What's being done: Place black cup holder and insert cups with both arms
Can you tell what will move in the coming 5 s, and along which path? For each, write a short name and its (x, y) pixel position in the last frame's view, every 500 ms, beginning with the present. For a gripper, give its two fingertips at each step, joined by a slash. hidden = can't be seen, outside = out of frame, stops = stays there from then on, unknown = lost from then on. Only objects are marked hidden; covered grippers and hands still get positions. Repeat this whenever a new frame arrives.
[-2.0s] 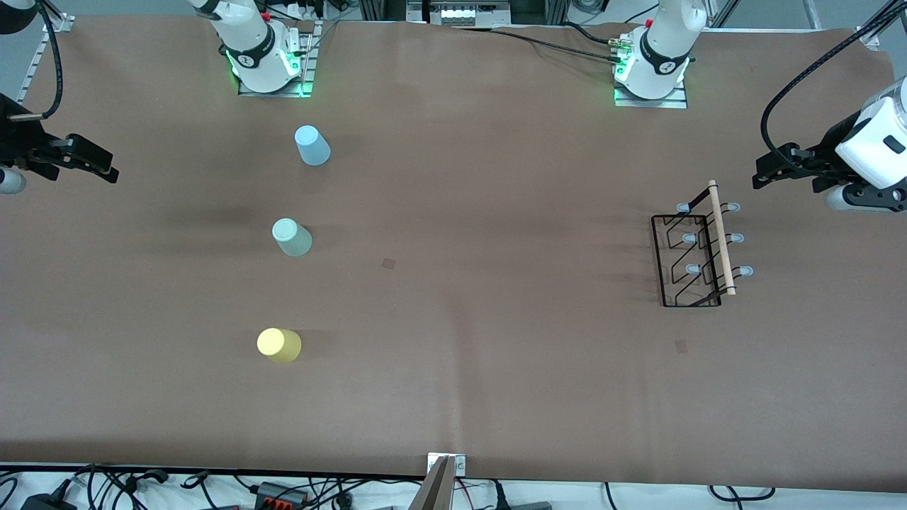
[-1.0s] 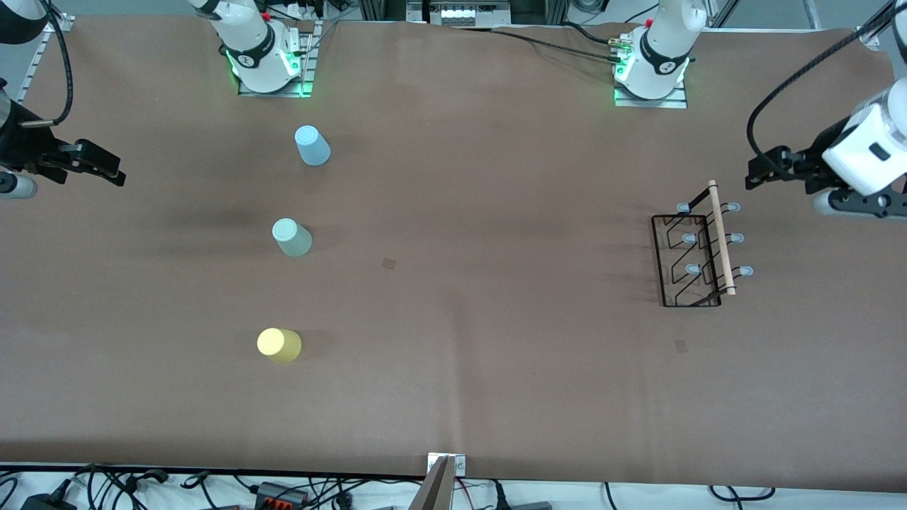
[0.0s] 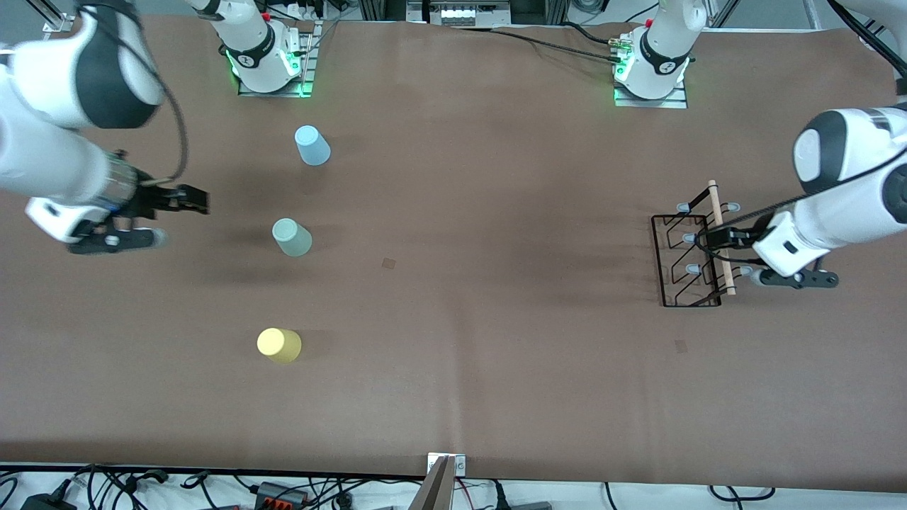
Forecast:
black wire cup holder with wooden handle: (699, 251) (699, 251) (698, 251) (693, 249) (663, 235) (572, 225) (498, 222) (469, 225) stops
pale green cup: (292, 237) (292, 237) (292, 237) (292, 237) (292, 237) (292, 238) (291, 242) (285, 245) (292, 239) (346, 210) (413, 179)
robot's left gripper: (711, 246)/(754, 247) (701, 231)/(735, 232) (701, 232)/(726, 233) (708, 232)/(715, 232) (678, 218)/(685, 219) (580, 206)/(588, 208) (492, 199)/(500, 201) (463, 205)/(470, 206) (488, 211)/(522, 213) (632, 206)/(680, 205) (700, 187)/(753, 186)
robot's right gripper: (160, 215)/(207, 210) (228, 220)/(272, 218) (243, 224)/(282, 225) (258, 231)/(295, 234) (267, 229)/(303, 232) (269, 230)/(304, 232) (275, 232)/(301, 234) (267, 238)/(293, 240) (265, 237)/(292, 239) (323, 205)/(353, 202) (414, 154)/(443, 153)

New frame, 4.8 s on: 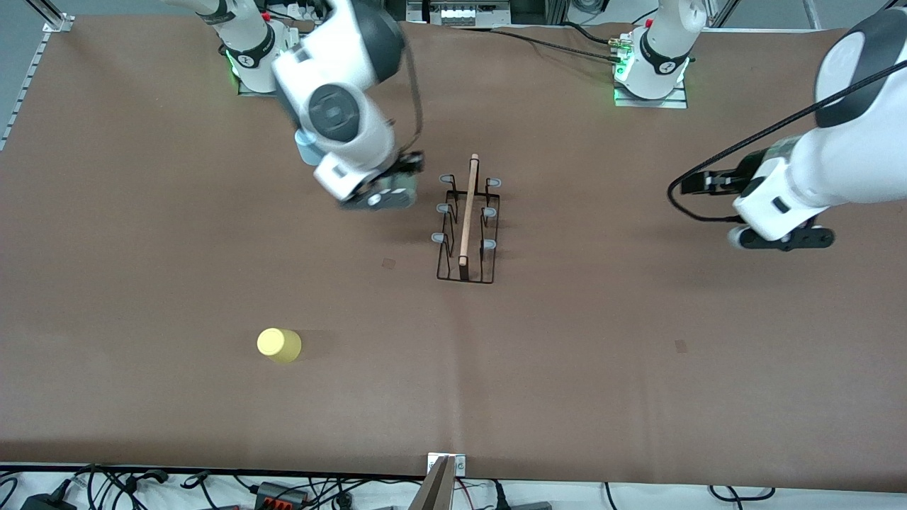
pale green cup: (398, 181) (433, 177) (451, 177) (449, 183) stops
yellow cup: (279, 344) (279, 344) (279, 344) (279, 344) (279, 344) (279, 344) (279, 344) (279, 344) (279, 346) (287, 337) (328, 296)
robot's left gripper: (684, 188)/(736, 188) (721, 188)/(775, 186) (718, 174)/(770, 171) (736, 183)/(791, 178) stops
robot's right gripper: (381, 171)/(411, 170) (431, 156)/(459, 156) (432, 163)/(459, 164) (430, 170)/(468, 171) (381, 204)/(424, 212) (253, 270)/(295, 282) (228, 320)/(269, 329) (250, 336)/(288, 342) (255, 339)/(292, 341) (262, 345)/(289, 345) (299, 293)/(329, 290)

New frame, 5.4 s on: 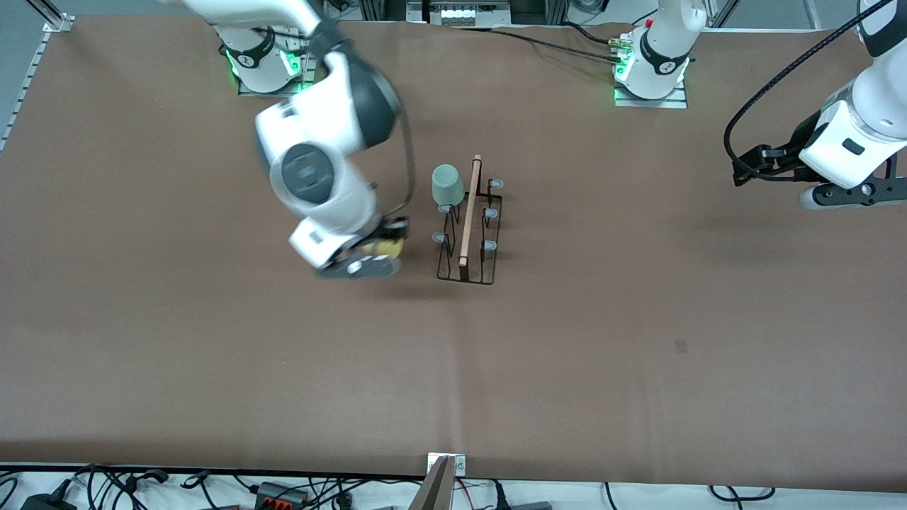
yellow cup: (383, 245) (428, 222) (438, 232) (441, 239) stops
robot's right gripper: (361, 241)/(392, 240) (409, 217)/(440, 219) (422, 229)/(451, 231) (422, 234)/(450, 236) (415, 235)/(456, 239) (350, 238)/(398, 246) (204, 250)/(256, 258) (152, 250)/(206, 258) (55, 244)/(112, 250) (50, 227)/(107, 231) (60, 183)/(117, 186)

